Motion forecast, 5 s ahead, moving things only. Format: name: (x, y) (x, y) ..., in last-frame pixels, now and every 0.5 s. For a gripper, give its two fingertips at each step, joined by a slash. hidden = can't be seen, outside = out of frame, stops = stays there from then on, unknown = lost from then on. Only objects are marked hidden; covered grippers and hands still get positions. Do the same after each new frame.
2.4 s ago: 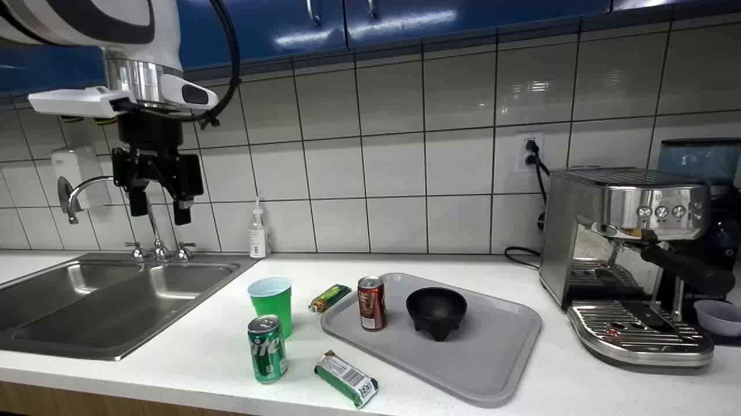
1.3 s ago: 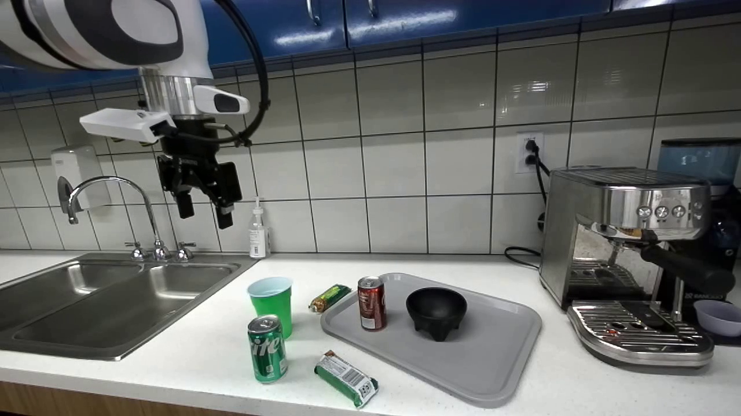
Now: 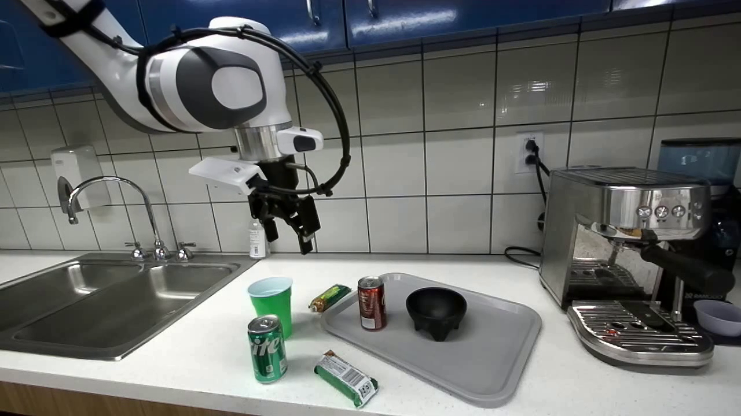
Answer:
red soda can: (372, 303) (372, 303) (372, 303) (372, 303) (372, 303) (372, 303) (372, 303) (371, 302) (361, 295) (352, 288) (336, 280)
gripper: (307, 251)/(273, 241) (332, 259)/(300, 250) (356, 269)/(324, 261) (374, 284)/(343, 273) (379, 295)/(350, 284) (382, 298)/(354, 287) (385, 298)/(359, 285) (382, 299)/(363, 290) (379, 298)/(362, 289) (365, 286)/(348, 278) (345, 271)/(329, 264)

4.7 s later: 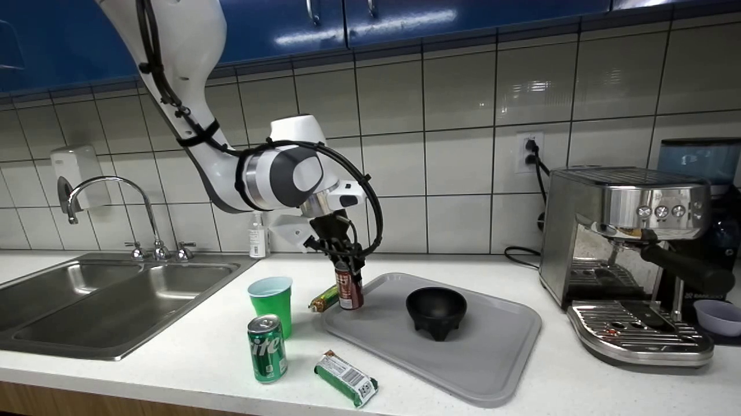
red soda can: (348, 285) (329, 277) (310, 268) (287, 269) (262, 271) (237, 273) (216, 284) (206, 295) stops
gripper: (358, 281)/(342, 273) (339, 268)/(323, 261) (319, 263)/(303, 257) (295, 257)/(279, 252) (269, 261)/(251, 258) (247, 266)/(229, 263) (226, 275)/(207, 273) (215, 285)/(196, 284) (214, 288)/(193, 287) (220, 277)/(191, 275) (229, 260)/(201, 257)

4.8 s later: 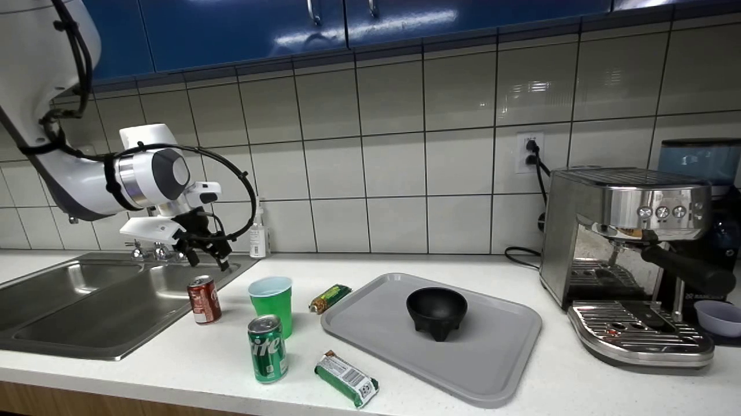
gripper: (225, 267)/(196, 265) (238, 250)/(210, 246) (255, 238)/(228, 233) (275, 232)/(248, 227) (296, 229)/(269, 223) (322, 230)/(294, 224) (351, 237)/(323, 229) (376, 242)/(347, 232) (377, 242)/(348, 232) stops

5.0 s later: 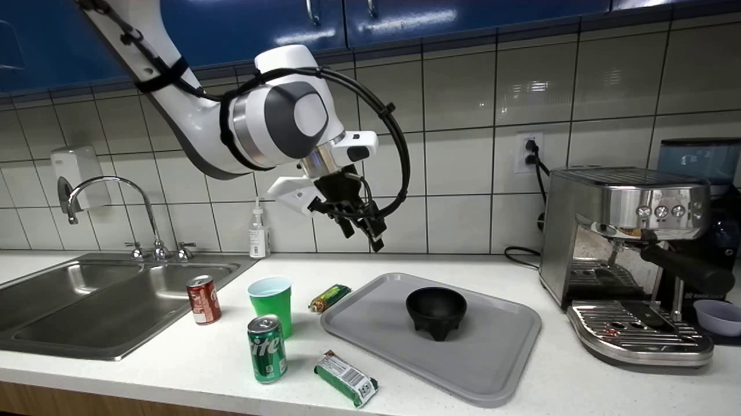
gripper: (379, 248)/(350, 237) (385, 250)/(358, 237) (400, 249)/(373, 236) (416, 258)/(389, 245) (428, 271)/(401, 259) (431, 285)/(403, 273) (435, 300)/(407, 287) (438, 306)/(410, 293) (437, 304)/(409, 291) (434, 303)/(411, 293) (424, 301)/(417, 298)

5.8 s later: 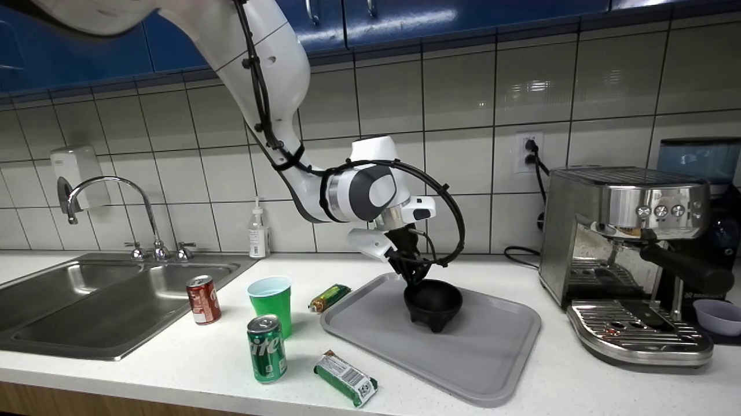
black footed bowl: (433, 304) (413, 289) (394, 278) (376, 275) (357, 272) (340, 270) (325, 269) (308, 267) (291, 268) (280, 272) (274, 277)
gripper: (417, 292)/(415, 291) (399, 281)/(397, 280) (379, 269)/(377, 268) (361, 266)/(358, 266) (342, 265)/(339, 265) (325, 265)/(323, 265) (311, 263)/(308, 263) (294, 264)/(291, 264) (275, 264)/(273, 264) (261, 266)/(259, 266) (252, 271)/(249, 271)

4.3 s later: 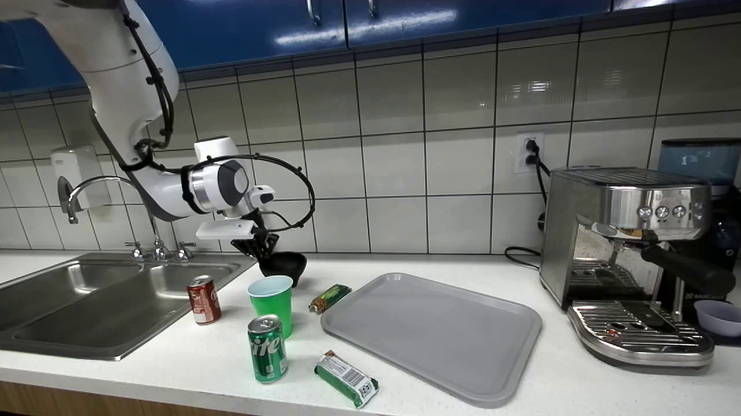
black footed bowl: (282, 269) (277, 275) (271, 280) (266, 284) stops
gripper: (267, 265)/(264, 265) (255, 269)/(253, 269) (250, 275)/(248, 275) (257, 275)/(239, 277) (270, 262)/(240, 264) (288, 243)/(259, 247) (300, 236)/(271, 240) (311, 236)/(282, 239) (311, 235)/(281, 238) (298, 239)/(266, 240) (292, 242)/(259, 242)

